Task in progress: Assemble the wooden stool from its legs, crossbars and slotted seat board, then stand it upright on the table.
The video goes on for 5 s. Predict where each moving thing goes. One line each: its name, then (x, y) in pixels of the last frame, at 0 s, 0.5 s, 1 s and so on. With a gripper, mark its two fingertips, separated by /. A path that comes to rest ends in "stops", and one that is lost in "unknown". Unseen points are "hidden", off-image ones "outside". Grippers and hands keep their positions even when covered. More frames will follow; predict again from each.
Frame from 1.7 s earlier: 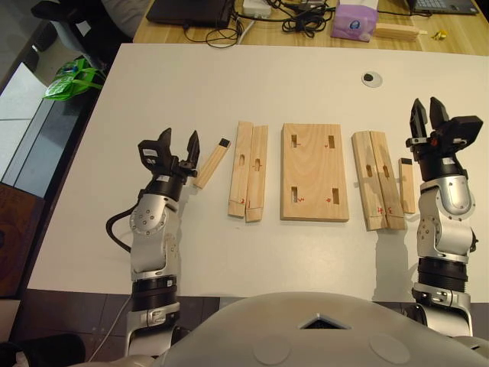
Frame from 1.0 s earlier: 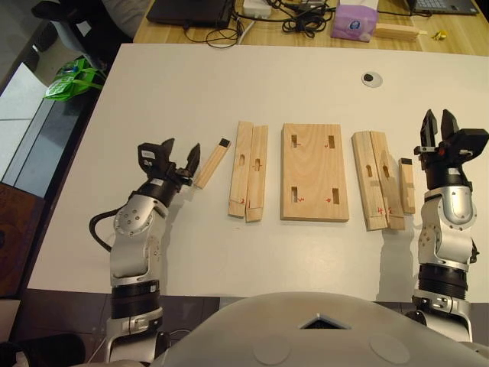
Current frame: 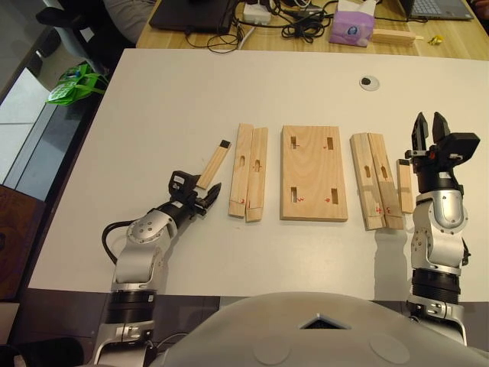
wooden crossbar with black tip: (212, 164) (210, 162) (234, 86) (253, 69) (261, 56) (287, 56) (413, 62) (487, 83) (475, 128) (451, 144) (437, 147)
left gripper: (199, 175)/(221, 183) (198, 174)/(212, 179) (217, 105)/(234, 108) (236, 86)/(254, 90) (241, 79)/(259, 83) (235, 79)/(255, 82) (203, 79)/(228, 79) (180, 85)/(207, 81) (173, 90)/(198, 81) (169, 91)/(194, 80) (170, 90)/(195, 79)
right gripper: (421, 112)/(436, 112) (423, 106)/(438, 106) (335, 67)/(336, 95) (249, 48)/(259, 72) (235, 59)/(241, 70) (236, 60)/(241, 67) outside outside outside (447, 124)/(455, 132) (434, 128)/(441, 135)

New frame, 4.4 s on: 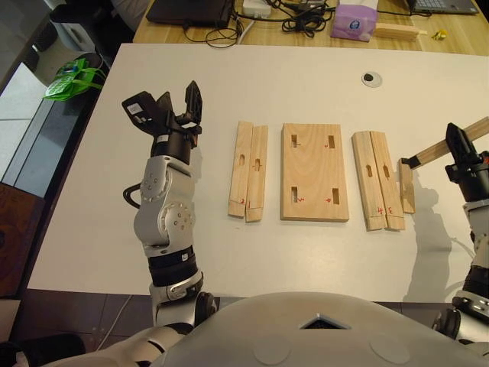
wooden crossbar with black tip: (454, 143) (439, 147) (425, 150) (411, 153) (412, 155) (411, 144) (405, 135) (401, 133) (398, 131) (399, 131) (402, 131)
wooden leg marked 3: (387, 180) (388, 180) (389, 180) (390, 180) (391, 179) (388, 169) (383, 162) (380, 160) stops
left gripper: (169, 92)/(193, 80) (170, 90)/(195, 79) (171, 89)/(196, 78) (172, 90)/(197, 81) (172, 89)/(198, 81) (171, 84)/(198, 77) (172, 86)/(199, 78) (176, 91)/(202, 83) (180, 96)/(205, 88) (184, 102)/(209, 94) (180, 109)/(204, 101)
right gripper: (450, 123)/(458, 131) (436, 127)/(444, 134) (423, 132)/(429, 137) (406, 136)/(414, 137) (408, 138)/(416, 138) (407, 126)/(415, 126) (404, 111)/(417, 111) (404, 98)/(426, 98) (402, 84)/(432, 84) (393, 71)/(424, 66) (394, 106)/(426, 98)

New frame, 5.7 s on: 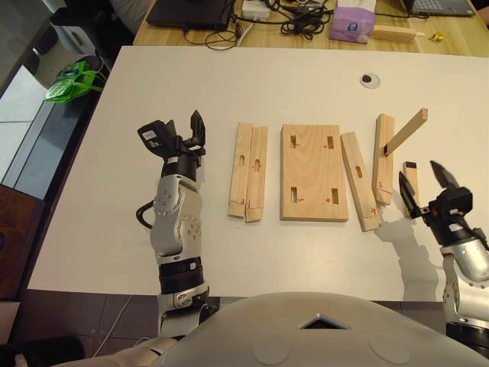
wooden crossbar with black tip: (406, 131) (401, 131) (401, 132) (414, 133) (419, 134) (419, 134) (417, 134) (417, 134) (416, 134) (409, 128) (422, 67)
wooden crossbar with black tip: (411, 190) (411, 190) (412, 190) (416, 190) (417, 190) (417, 190) (417, 190) (418, 190) (422, 190) hidden (426, 190)
wooden leg marked 3: (384, 159) (384, 159) (386, 160) (393, 159) (395, 159) (395, 160) (394, 159) (392, 160) (392, 159) (389, 150) (383, 85)
left gripper: (172, 119)/(196, 110) (174, 124)/(197, 114) (174, 128)/(198, 118) (172, 132)/(195, 121) (173, 133)/(196, 123) (175, 131)/(198, 121) (174, 130)/(197, 120) (172, 134)/(194, 123) (172, 132)/(195, 121) (168, 125)/(191, 114) (205, 82)/(227, 73)
right gripper: (400, 171)/(431, 161) (389, 174)/(421, 169) (380, 177)/(413, 175) (379, 177)/(412, 172) (377, 171)/(410, 165) (378, 171)/(412, 167) (373, 181)/(408, 171) (374, 180)/(405, 176) (385, 179)/(411, 177) (386, 173)/(409, 170) (382, 122)/(408, 111)

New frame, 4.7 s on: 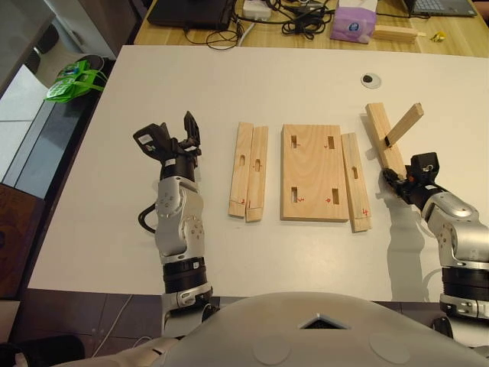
wooden crossbar with black tip: (404, 125) (433, 29) (406, 7) (392, 28) (380, 59) (371, 60) (345, 51) (304, 55) (299, 59) (293, 63) (281, 87)
wooden leg marked 1: (257, 174) (257, 174) (257, 174) (257, 174) (257, 174) (257, 174) (257, 174) (257, 174) (254, 173) (251, 173) (235, 168)
wooden leg marked 2: (241, 169) (241, 169) (241, 169) (241, 169) (241, 169) (241, 169) (241, 169) (241, 169) (238, 169) (236, 168) (220, 164)
wooden leg marked 3: (387, 145) (381, 44) (349, 27) (331, 39) (315, 58) (312, 60) (292, 56) (244, 65) (239, 68) (233, 70) (226, 81)
slotted wooden seat board: (314, 172) (314, 172) (314, 172) (314, 172) (314, 172) (314, 172) (314, 172) (314, 172) (304, 161) (293, 149) (284, 133)
left gripper: (164, 122)/(188, 111) (232, 56)/(254, 48) (274, 10)/(288, 7) (279, 1)/(293, 0) (278, 0)/(294, 0) (281, 13)/(296, 4) (258, 9)/(270, 0) (208, 29)/(220, 19) (205, 32)/(217, 22) (202, 35)/(213, 25) (198, 50)/(216, 42)
right gripper: (384, 169)/(407, 165) (380, 90)/(409, 76) (351, 75)/(381, 51) (341, 87)/(367, 62) (335, 107)/(357, 82) (332, 109)/(355, 84) (344, 154)/(362, 121) (358, 171)/(364, 151) (332, 174)/(337, 162) (307, 176)/(310, 174) (308, 145)/(311, 143)

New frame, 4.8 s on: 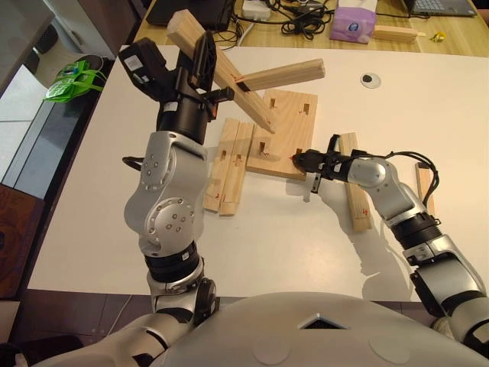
wooden crossbar with black tip: (280, 76) (281, 105) (285, 118) (291, 120) (298, 122) (301, 122) stops
wooden crossbar with black tip: (426, 190) hidden hidden hidden hidden hidden hidden hidden hidden (443, 198) (443, 198)
wooden leg marked 3: (222, 73) (231, 93) (239, 101) (247, 101) (255, 101) (258, 101) stops
wooden leg marked 4: (356, 182) (356, 182) (356, 182) (356, 182) (356, 182) (361, 183) (370, 184) (379, 185) stops
slotted wooden seat board: (283, 134) (285, 132) (289, 132) (294, 133) (300, 133) stops
left gripper: (191, 40)/(209, 31) (207, 64)/(226, 58) (219, 74)/(239, 70) (227, 74)/(249, 72) (235, 74)/(259, 73) (222, 78)/(249, 77) (196, 85)/(225, 83) (169, 92)/(202, 89) (179, 120)/(211, 121) (214, 162)/(242, 171) (226, 182)/(252, 191)
right gripper: (292, 159)/(295, 157) (332, 125)/(336, 123) (349, 109)/(353, 108) (350, 107)/(355, 106) (352, 104)/(356, 103) (356, 109)/(361, 108) (362, 118)/(367, 117) (369, 127)/(373, 126) (390, 118)/(395, 117) (422, 98)/(427, 97) (434, 89)/(439, 88)

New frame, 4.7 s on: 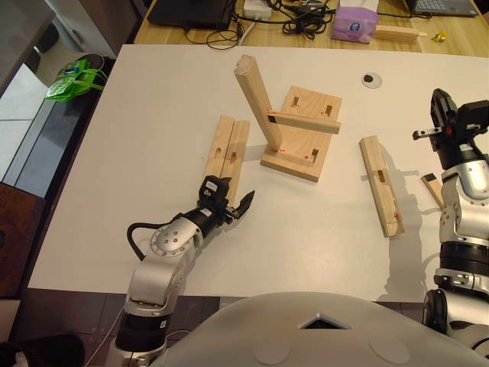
wooden leg marked 1: (231, 166) (236, 167) (241, 168) (245, 165) (248, 162) hidden hidden hidden (276, 0) (279, 0) hidden
left gripper: (228, 179)/(254, 190) (225, 184)/(250, 192) (221, 189)/(245, 194) (226, 183)/(248, 187) (228, 157)/(251, 160) (211, 59)/(242, 60) (217, 0)/(255, 0) (253, 0)/(290, 0) (270, 0)/(305, 0) (248, 0)/(286, 0) (141, 0)/(195, 0)
right gripper: (435, 89)/(440, 89) (433, 89)/(438, 88) (431, 89)/(436, 88) (432, 81)/(437, 80) (434, 73)/(439, 73) outside outside outside outside outside outside

